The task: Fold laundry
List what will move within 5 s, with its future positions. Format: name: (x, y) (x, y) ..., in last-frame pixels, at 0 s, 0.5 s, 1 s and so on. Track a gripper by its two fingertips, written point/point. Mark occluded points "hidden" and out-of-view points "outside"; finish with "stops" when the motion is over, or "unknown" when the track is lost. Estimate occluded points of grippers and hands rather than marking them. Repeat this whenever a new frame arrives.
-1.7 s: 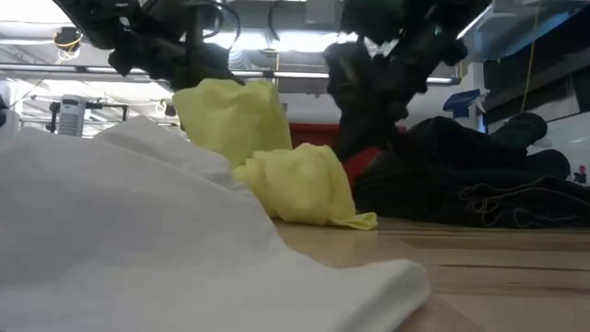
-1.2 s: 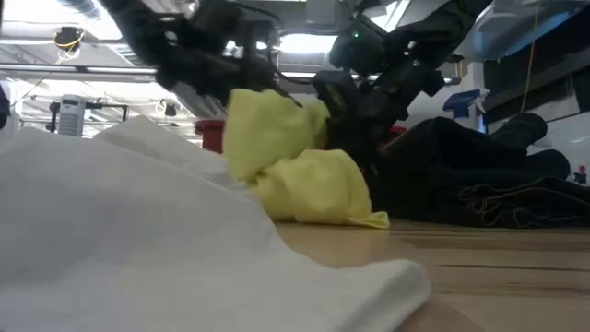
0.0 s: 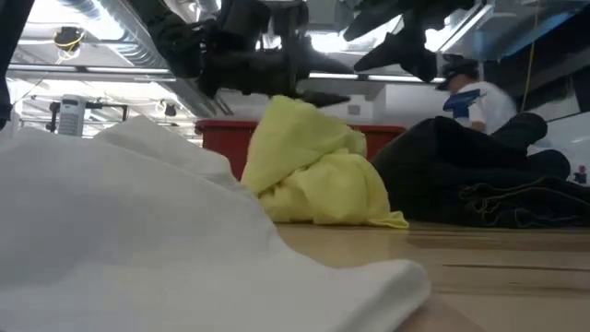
yellow garment: (314, 167) (315, 168) (315, 169) (322, 179) (328, 182) (327, 178) (333, 182) (337, 183) (336, 186) (335, 191) (333, 185)
robot's left gripper: (348, 97)/(350, 74) (320, 61)/(321, 41) (250, 117)/(251, 113) (313, 160)/(313, 160) (325, 137)/(325, 137) (261, 127)/(261, 127) (239, 146)/(239, 146) (285, 111)/(285, 111) (303, 156)/(303, 156) (289, 142)/(289, 142) (282, 115)/(282, 115)
robot's right gripper: (345, 40)/(355, 67) (334, 62)/(346, 83) (310, 96)/(311, 97) (318, 155)/(318, 155) (321, 172)/(321, 172) (314, 108)/(314, 108) (323, 205)/(323, 205) (341, 139)/(341, 139) (335, 150)/(335, 150) (343, 145)/(344, 146) (349, 144)/(380, 169)

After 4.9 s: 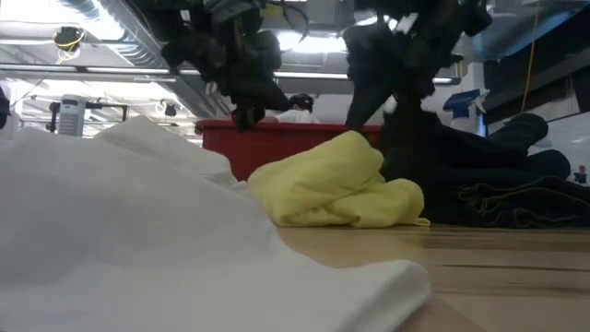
yellow garment: (336, 184) (322, 185) (309, 185) (296, 185) (310, 153) (324, 120) (369, 106) (425, 118) (430, 126) stops
stack of dark folded clothes: (480, 179) (478, 179) (476, 180) (474, 180) (472, 180) stops
robot's left gripper: (286, 108)/(286, 108) (251, 136)/(251, 136) (214, 134)/(214, 134) (194, 134)/(194, 134) (194, 134)/(194, 134) (195, 133)/(195, 133) (202, 129)/(202, 129) stops
robot's right gripper: (347, 132)/(369, 155) (334, 160)/(377, 193) (305, 199)/(347, 226) (283, 198)/(309, 216) (267, 150)/(272, 156) (286, 108)/(291, 113) (380, 81)/(385, 85) (446, 148)/(451, 150) (440, 113)/(472, 133) (427, 96)/(429, 98) (426, 142)/(426, 142)

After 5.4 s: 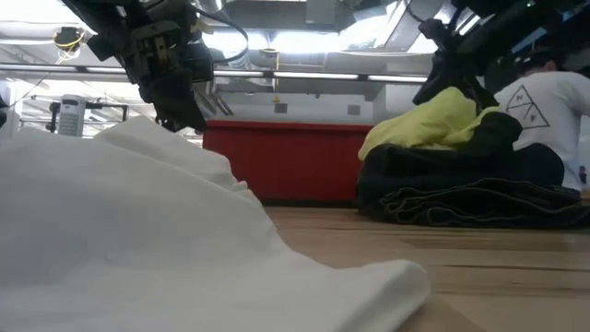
white garment: (161, 240) (161, 240) (161, 240) (161, 240) (164, 240) (171, 241) (178, 242) (212, 227) (264, 200) stops
pink underwear: hidden hidden hidden hidden hidden hidden (171, 177) (203, 140) (257, 78) (201, 71) (165, 59)
robot's left gripper: (203, 128)/(203, 128) (202, 123)/(202, 123) (122, 54)/(122, 54) (97, 62)/(97, 62) (45, 159)/(43, 146) (59, 187)/(56, 172) (166, 148)/(166, 148) (231, 111)/(231, 111) outside outside outside
robot's right gripper: (415, 99)/(415, 99) (422, 120)/(422, 120) (383, 33)/(387, 55) (348, 70)/(349, 101) (305, 89)/(315, 113) (305, 92)/(316, 115) (305, 92)/(316, 115) (303, 93)/(315, 115) (300, 93)/(313, 114) (271, 56)/(282, 79) outside

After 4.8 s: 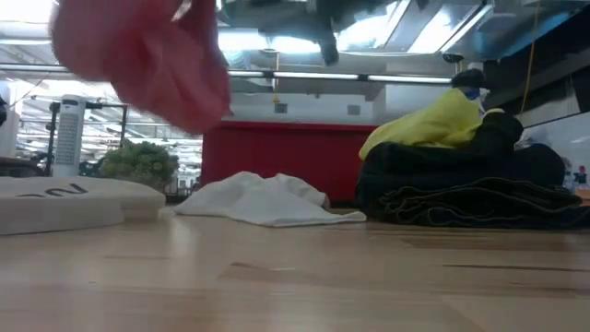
pink underwear: (150, 53) (188, 69) (225, 86) (253, 95) (243, 71) (262, 75) (324, 11) (285, 34) (317, 47) (295, 38) (306, 42)
robot's left gripper: outside outside outside outside outside outside outside outside (265, 1)/outside (277, 33)/(270, 18) (291, 35)/(291, 35)
robot's right gripper: (251, 6)/(260, 29) outside outside outside outside outside outside outside outside stops

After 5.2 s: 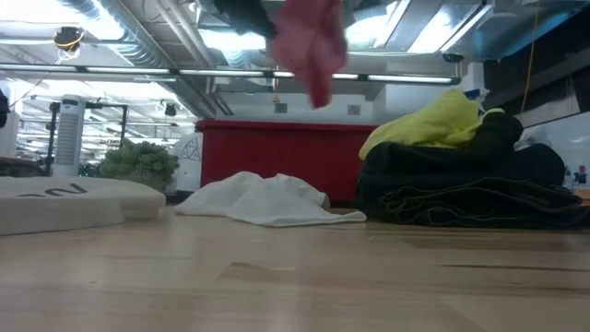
pink underwear: (311, 44) (219, 11) (244, 1) hidden hidden (267, 18) (260, 32) (254, 47) (247, 62) (227, 62) (217, 73)
robot's left gripper: (272, 35)/(272, 35) outside outside outside outside (153, 11)/(153, 11) outside outside (178, 5)/(178, 5) (135, 20)/(135, 20) (119, 5)/(119, 5)
robot's right gripper: outside outside outside outside outside (368, 10)/(368, 10) outside (330, 9)/(330, 9) (317, 16)/(317, 16) (326, 22)/(326, 22) (323, 23)/(323, 23)

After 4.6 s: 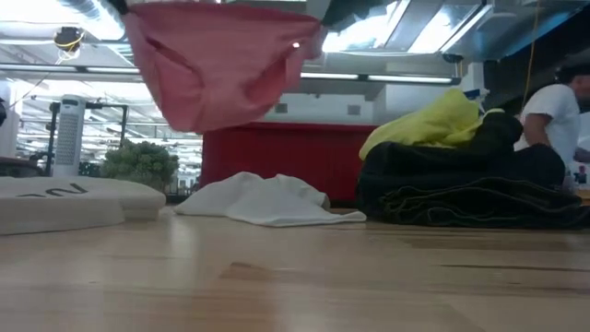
pink underwear: (221, 61) (215, 78) (218, 105) (230, 144) (240, 179) (241, 183) (242, 187) stops
robot's left gripper: (126, 17)/(126, 17) (118, 2)/(118, 2) (128, 5)/(128, 5) (138, 95)/(138, 95) (172, 119)/(172, 119) (145, 103)/(145, 103) (110, 155)/(110, 155) (122, 156)/(122, 156) (128, 161)/(128, 161) stops
robot's right gripper: (325, 21)/(325, 21) (319, 22)/(319, 22) (318, 45)/(318, 45) (306, 87)/(306, 87) (315, 121)/(315, 121) (326, 103)/(326, 103) (332, 141)/(332, 141) (318, 106)/(314, 125) (246, 128)/(246, 128) (239, 154)/(239, 154) (233, 151)/(233, 151)

